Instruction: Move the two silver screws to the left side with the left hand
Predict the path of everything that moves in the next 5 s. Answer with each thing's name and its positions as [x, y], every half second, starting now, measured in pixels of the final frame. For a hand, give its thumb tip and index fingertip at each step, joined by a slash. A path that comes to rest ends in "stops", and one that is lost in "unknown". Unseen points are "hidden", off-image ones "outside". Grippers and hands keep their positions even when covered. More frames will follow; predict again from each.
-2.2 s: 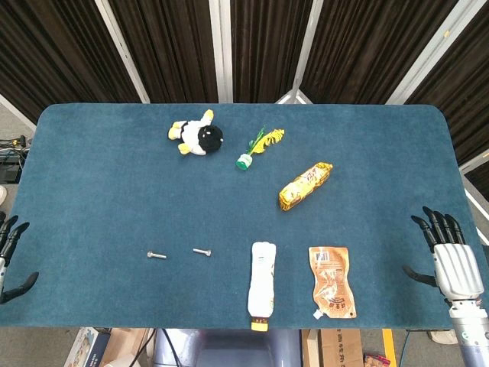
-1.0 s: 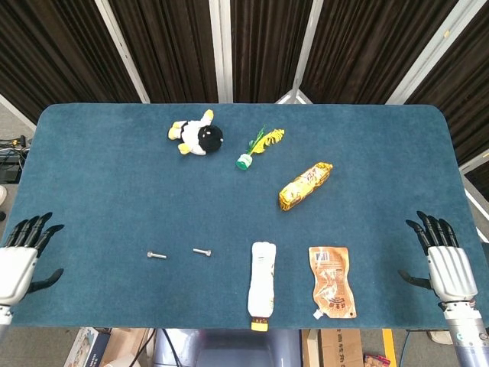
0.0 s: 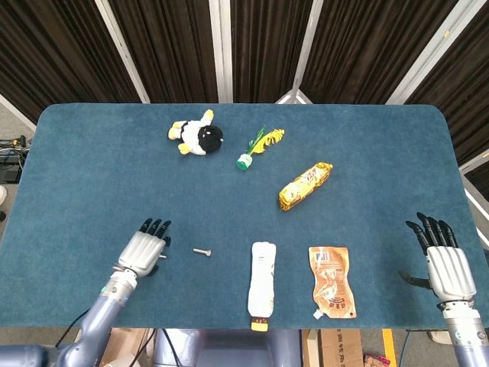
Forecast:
silver screw: [157, 255] hidden [157, 255] [157, 255] [157, 255] [162, 255] [165, 255] [153, 257] [142, 260] [140, 262] [136, 264]
left robot hand: [157, 267]/[169, 243] [164, 264]/[173, 247] [162, 261]/[169, 249] [161, 260]/[167, 250] [162, 259]/[167, 251] [167, 259]/[170, 252] [167, 258]/[169, 253] [154, 260]/[155, 254] [143, 263]/[145, 257] [140, 265]/[142, 258] [137, 266]/[138, 260]

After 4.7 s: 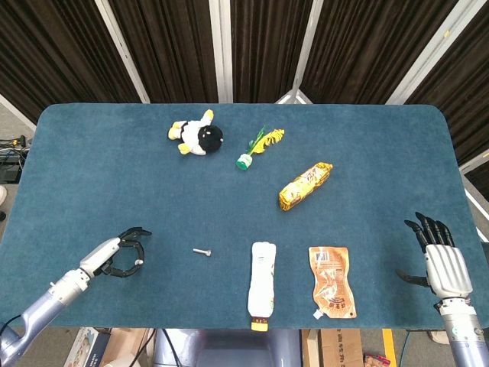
silver screw: [139, 262] [134, 265] [131, 267] [130, 269] [131, 271] [132, 272] [132, 272] [132, 272] hidden [132, 272] [132, 272]
left robot hand: [140, 265]/[141, 258] [135, 267]/[136, 261] [132, 269]/[133, 263] [131, 271]/[132, 265] [130, 274]/[131, 267] [125, 276]/[133, 258] [120, 250]/[127, 232] [144, 224]/[149, 208] [176, 234]/[181, 220] [189, 245]/[193, 234] [191, 250]/[195, 241]

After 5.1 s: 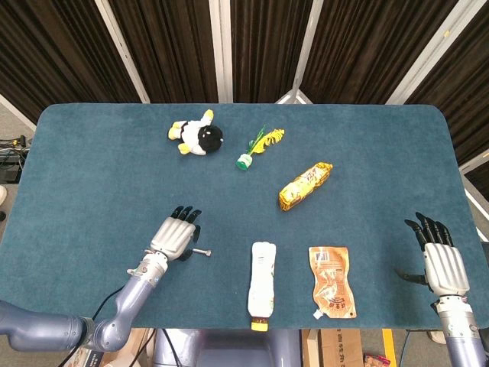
silver screw: [202, 252] [202, 252] [202, 252] [202, 252] [200, 252] [200, 252] [199, 253] [194, 243] [188, 236] hidden hidden
left robot hand: [192, 251]/[195, 242] [193, 252]/[196, 243] [193, 253]/[196, 245] [195, 254]/[198, 246] [194, 252]/[196, 247] [194, 252]/[196, 246] [193, 253]/[196, 247] [189, 244]/[194, 236] [181, 233]/[186, 225] [175, 225]/[180, 218] [173, 226]/[178, 219]

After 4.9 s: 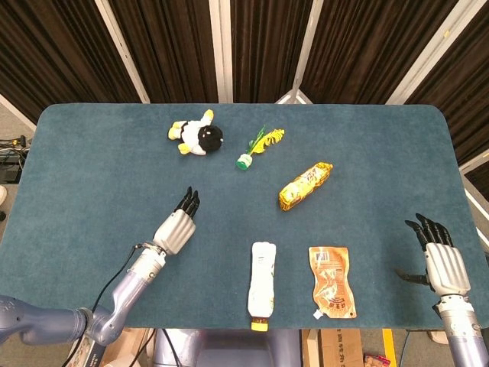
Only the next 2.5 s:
left robot hand: [173, 226]/[178, 219] [173, 226]/[178, 219] [174, 230]/[185, 217] [177, 227]/[193, 208] [108, 228]/[115, 200] [50, 249]/[48, 215]

